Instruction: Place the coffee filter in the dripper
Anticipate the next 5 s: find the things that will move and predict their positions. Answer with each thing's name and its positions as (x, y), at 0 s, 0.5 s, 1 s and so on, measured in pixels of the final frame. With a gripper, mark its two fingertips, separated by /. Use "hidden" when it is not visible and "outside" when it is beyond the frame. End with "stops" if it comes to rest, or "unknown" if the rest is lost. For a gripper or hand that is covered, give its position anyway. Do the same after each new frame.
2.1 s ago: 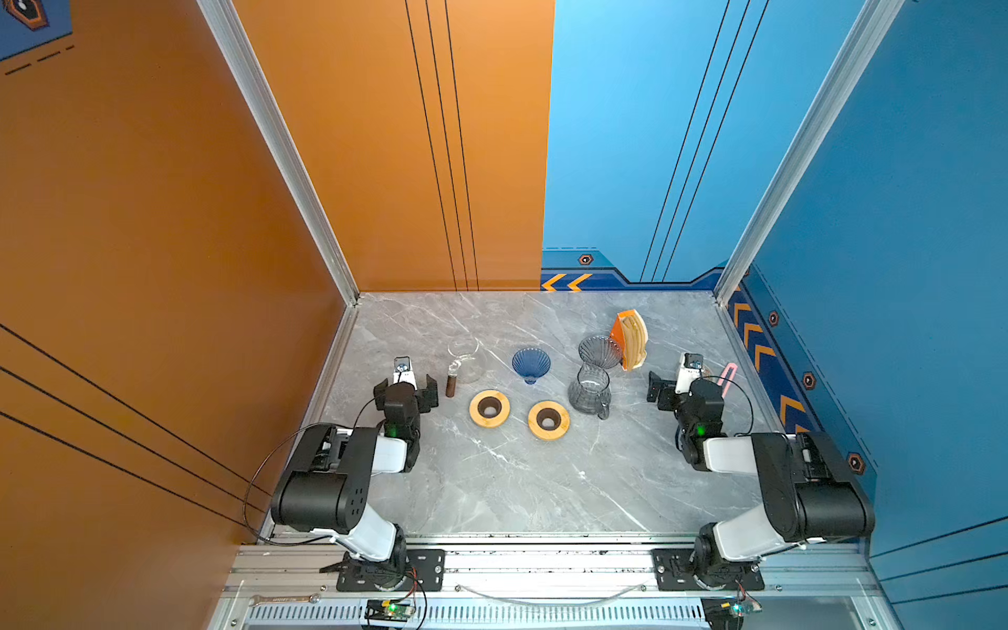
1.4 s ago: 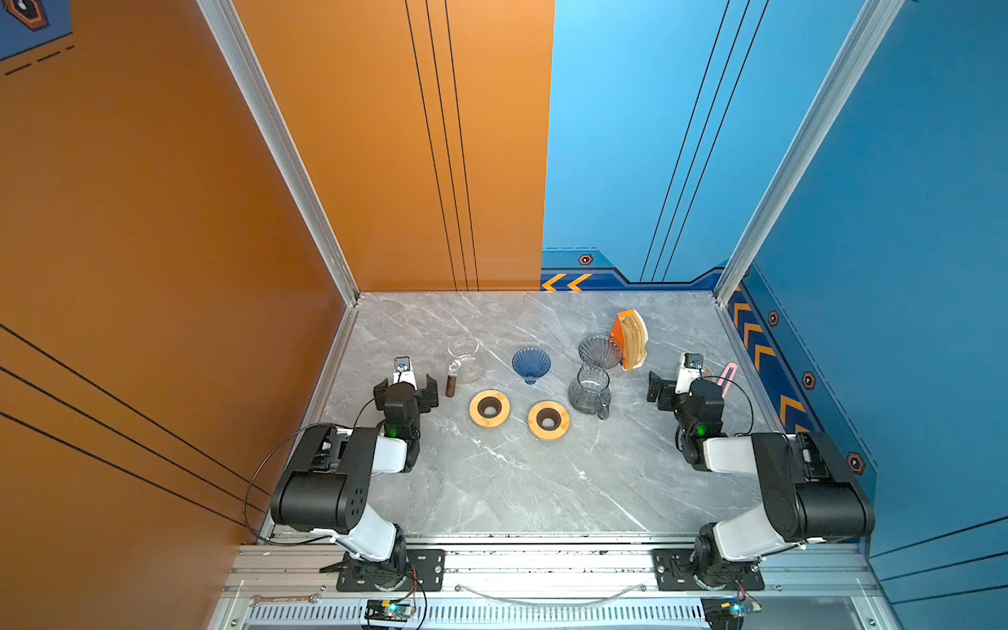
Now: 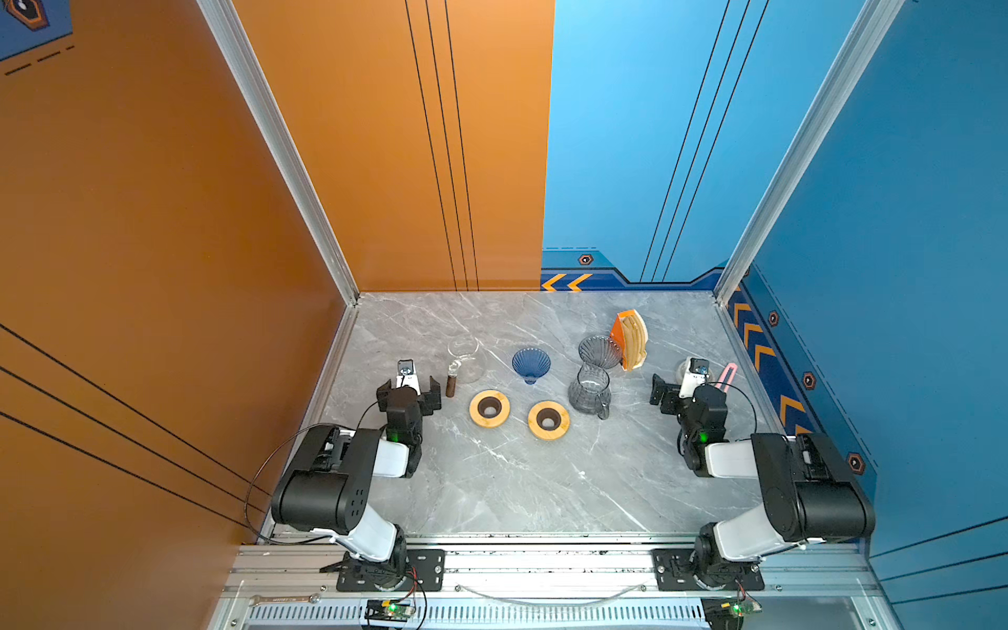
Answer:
robot's left gripper: (393, 382)/(431, 379) (394, 374)/(434, 373) (409, 367)/(452, 364) (435, 413)/(474, 407) (483, 416)/(520, 410) (521, 408)/(555, 400) (531, 408)/(565, 400) stops
robot's right gripper: (657, 377)/(696, 381) (657, 368)/(699, 372) (661, 363)/(703, 372) (622, 392)/(656, 397) (586, 423)/(615, 426) (589, 429)/(609, 437) (581, 427)/(597, 435) (574, 430)/(589, 438) (568, 429)/(580, 436) stops

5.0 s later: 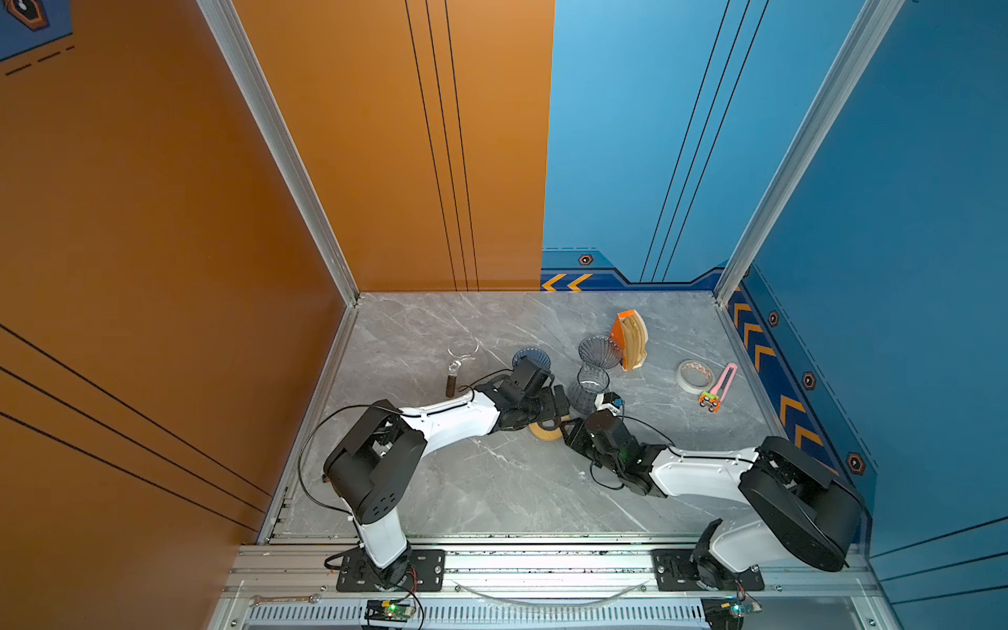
wooden ring holder: (548, 421) (547, 421) (546, 421) (545, 421) (546, 421) (556, 421) (576, 414) (593, 398) (586, 402) (562, 417) (561, 417)
robot's left gripper: (535, 414)/(569, 404) (534, 414)/(568, 404) (532, 414)/(565, 404) (530, 415)/(562, 403) (528, 421)/(560, 408) (532, 407)/(562, 392) (523, 378)/(555, 376) (541, 352)/(568, 370) (541, 369)/(567, 392) (538, 367)/(569, 387) (536, 389)/(571, 394)
robot's right gripper: (563, 425)/(574, 432) (563, 423)/(574, 429) (557, 420)/(567, 426) (551, 417)/(559, 422) (553, 419)/(559, 421) (560, 419)/(565, 421) (586, 415)/(591, 417) (605, 398)/(609, 401) (608, 382)/(611, 385) (605, 382)/(609, 386) (589, 424)/(598, 427)

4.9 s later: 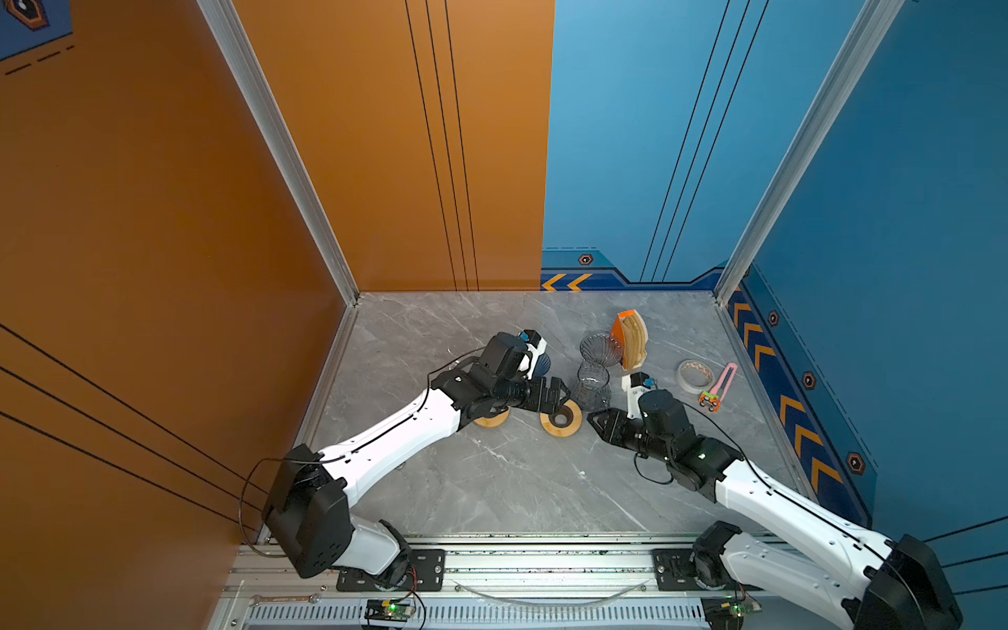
robot's left gripper: (534, 388)/(570, 395) (544, 398)/(578, 397) (547, 407)/(580, 405) (547, 407)/(580, 405) (547, 404)/(579, 401) (545, 404)/(578, 401) (545, 405)/(577, 401) (544, 406)/(576, 402) (544, 406)/(576, 401) (545, 404)/(576, 397) (547, 398)/(577, 389)
robot's right gripper: (590, 417)/(599, 420) (582, 426)/(593, 431) (578, 425)/(589, 430) (578, 427)/(589, 433) (572, 422)/(582, 428) (575, 419)/(585, 425) (571, 418)/(581, 424) (566, 413)/(576, 420) (565, 411)/(572, 415) stops

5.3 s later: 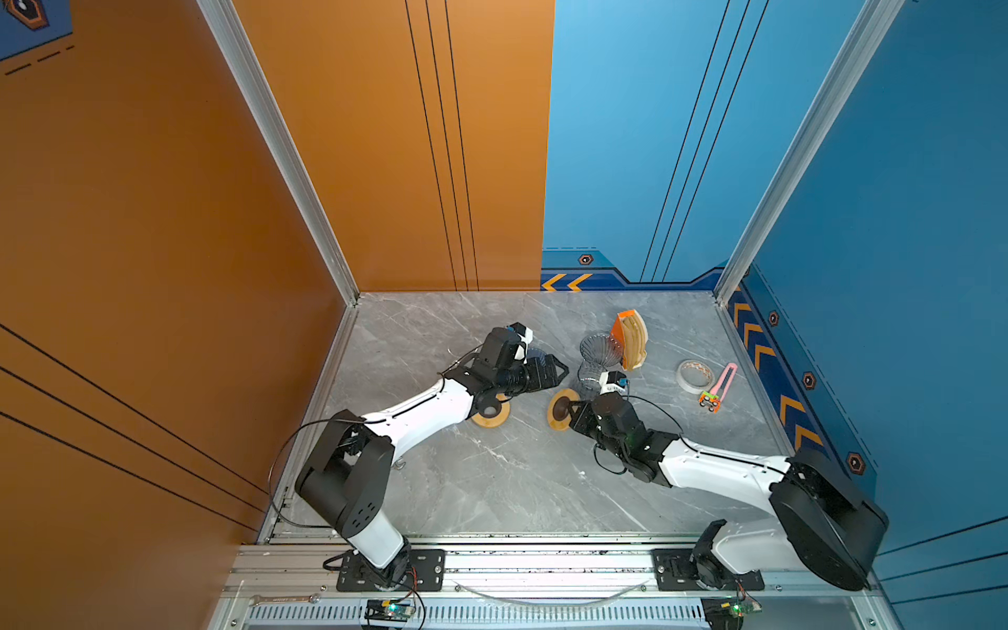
wooden ring holder: (564, 409) (586, 402) (599, 373) (591, 370) (592, 365) (593, 363) (593, 366) (595, 370) stops
robot's left gripper: (538, 379)/(568, 371) (534, 353)/(565, 357) (533, 362)/(561, 375) stops
robot's right gripper: (572, 405)/(574, 407) (595, 397)/(597, 398) (610, 369)/(612, 370) (601, 365)/(603, 366) (602, 359)/(604, 361) (604, 358)/(606, 360) (604, 362)/(605, 364) (606, 366)/(608, 370) (614, 369)/(618, 375) (619, 375)/(627, 383) (613, 404)/(627, 405)

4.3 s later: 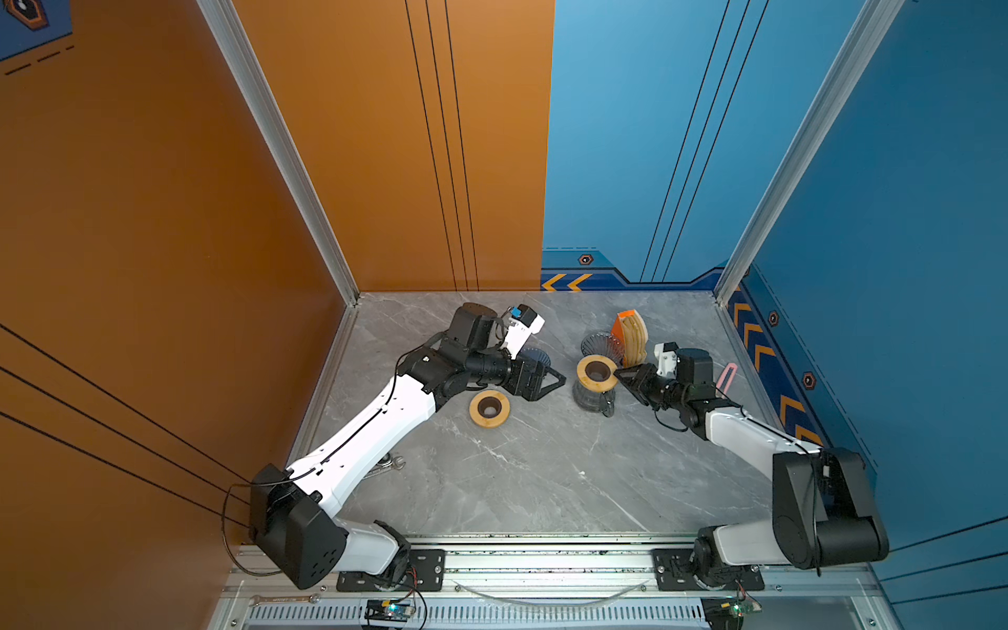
wooden ring holder: (597, 373) (597, 373) (597, 373) (596, 374) (591, 375) (587, 376) (567, 393) (569, 403) stops
grey glass carafe: (594, 389) (594, 389) (594, 389) (593, 389) (589, 391) (585, 392) (567, 408) (568, 419) stops
robot's left gripper: (537, 366)/(564, 382) (538, 366)/(565, 383) (537, 366)/(564, 383) (528, 371)/(556, 391) (523, 374)/(551, 397) (516, 364)/(546, 389) (506, 353)/(537, 378) (505, 353)/(536, 378) (508, 355)/(539, 379) stops
robot's right gripper: (616, 373)/(622, 380) (612, 392)/(625, 395) (610, 414)/(625, 413) (607, 412)/(618, 410) (603, 406)/(611, 404) (599, 406)/(604, 405) (580, 424)/(585, 421) (582, 437)/(593, 433) (597, 416)/(618, 412) (619, 376)/(638, 378) (635, 350)/(642, 352)

